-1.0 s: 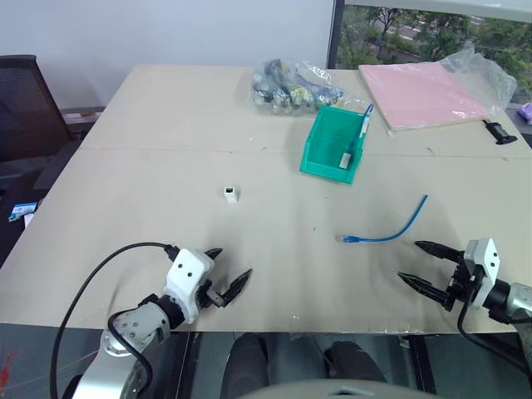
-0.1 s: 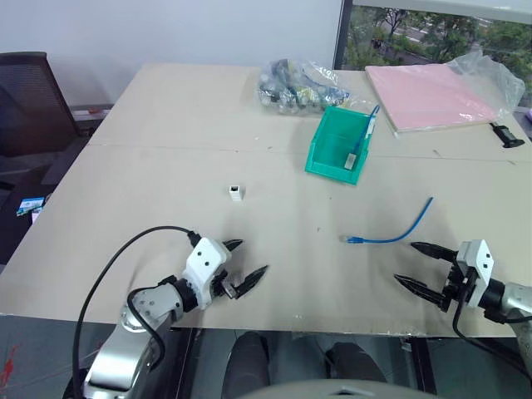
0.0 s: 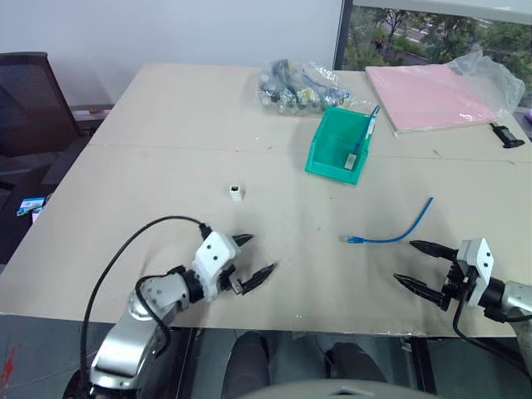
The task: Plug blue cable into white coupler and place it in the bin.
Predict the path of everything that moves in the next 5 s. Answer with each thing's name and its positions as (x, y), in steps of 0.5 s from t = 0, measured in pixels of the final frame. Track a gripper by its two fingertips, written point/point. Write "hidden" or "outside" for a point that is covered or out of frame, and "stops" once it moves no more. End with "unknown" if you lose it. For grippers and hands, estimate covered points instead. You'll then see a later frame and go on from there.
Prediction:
blue network cable: (396, 234) (396, 234) (375, 225) (349, 214) (350, 214) (347, 210) (369, 199) (373, 197) (380, 190) (392, 181) (393, 177)
left gripper: (254, 235)/(277, 263) (265, 230)/(279, 266) (265, 226)/(275, 264) (267, 217)/(279, 252) (288, 213)/(297, 237) (302, 216)/(305, 224) (339, 216)/(340, 219) (343, 218)/(344, 220) (336, 219)/(344, 228) (232, 196)/(260, 203) (223, 188)/(247, 190)
right gripper: (409, 242)/(393, 274) (366, 235)/(361, 259) (329, 227)/(328, 234) (315, 202)/(310, 221) (346, 199)/(333, 233) (368, 229)/(352, 261) (357, 225)/(341, 241) (347, 204)/(343, 210) (345, 202)/(342, 206) (355, 194)/(351, 197) (354, 191)/(351, 195)

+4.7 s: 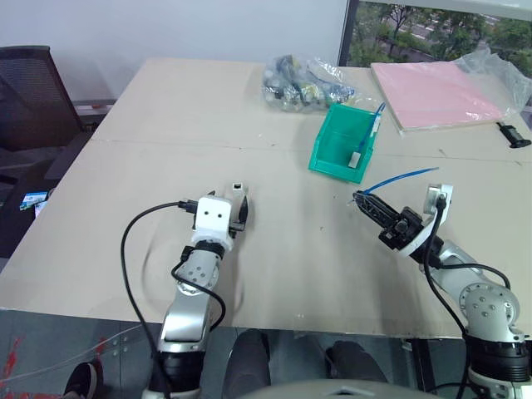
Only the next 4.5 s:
blue network cable: (392, 179) (394, 176) (387, 177) (376, 180) (366, 182) (363, 183) (356, 188) (357, 164) (358, 139) (357, 119)
white coupler: (238, 190) (240, 186) (263, 198) (299, 219) (328, 237) (326, 238) (321, 240) (326, 208) (331, 176) (333, 149)
left gripper: (214, 190)/(246, 195) (228, 186)/(247, 186) (258, 196)/(269, 198) (298, 215)/(304, 224) (330, 231)/(332, 244) (328, 232)/(330, 245) (322, 234)/(325, 248) (303, 207)/(315, 223) (284, 180)/(306, 199) (258, 175)/(288, 195)
right gripper: (356, 191)/(352, 195) (353, 191)/(349, 195) (346, 199)/(344, 204) (337, 214)/(336, 221) (330, 226)/(329, 235) (327, 227)/(325, 236) (322, 229)/(319, 238) (353, 187)/(341, 199) (385, 146)/(362, 161) (404, 155)/(378, 175)

